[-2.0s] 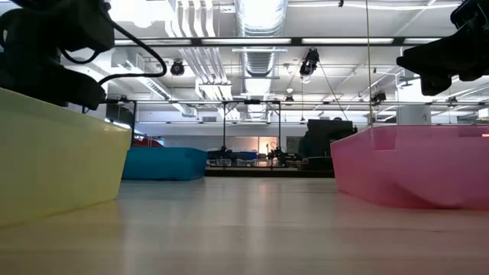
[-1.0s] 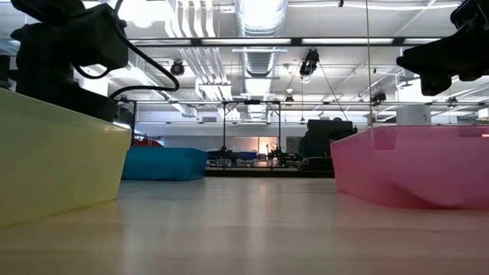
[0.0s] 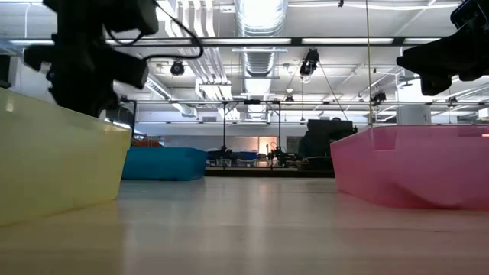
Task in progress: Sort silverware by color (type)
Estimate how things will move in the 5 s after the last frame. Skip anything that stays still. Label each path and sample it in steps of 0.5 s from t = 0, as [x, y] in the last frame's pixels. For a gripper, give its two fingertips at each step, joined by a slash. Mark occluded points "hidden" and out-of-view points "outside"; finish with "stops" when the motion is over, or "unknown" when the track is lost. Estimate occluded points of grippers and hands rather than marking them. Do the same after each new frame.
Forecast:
robot's left gripper: [85, 145]/[85, 145] [84, 79]/[84, 79] outside [22, 84]/[9, 75] outside outside outside outside [95, 31]/[97, 26] [101, 74]/[104, 68] [112, 80]/[114, 72]
robot's right gripper: [404, 71]/[399, 75] [404, 71]/[399, 75] [404, 71]/[399, 75] [404, 71]/[399, 75] [404, 71]/[399, 75] [404, 71]/[399, 75] [404, 71]/[399, 75] [404, 71]/[399, 75] [404, 71]/[399, 75] [404, 71]/[399, 75] [416, 74]/[410, 78]

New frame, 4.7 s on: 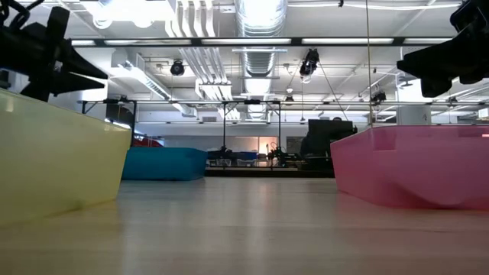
robot's left gripper: [104, 84]/[107, 77] [113, 70]/[113, 61] [86, 52]/[80, 40] [76, 78]/[67, 68] [100, 114]/[96, 109] [99, 126]/[95, 123] [99, 124]/[96, 120] [99, 124]/[96, 120] [100, 120]/[96, 116] stops
robot's right gripper: [405, 75]/[400, 79] [435, 67]/[426, 72] outside/[471, 58] outside/[471, 59] [483, 50]/[464, 57] [448, 37]/[436, 45] [422, 48]/[413, 54] [382, 74]/[380, 78] [375, 81]/[375, 85] stops

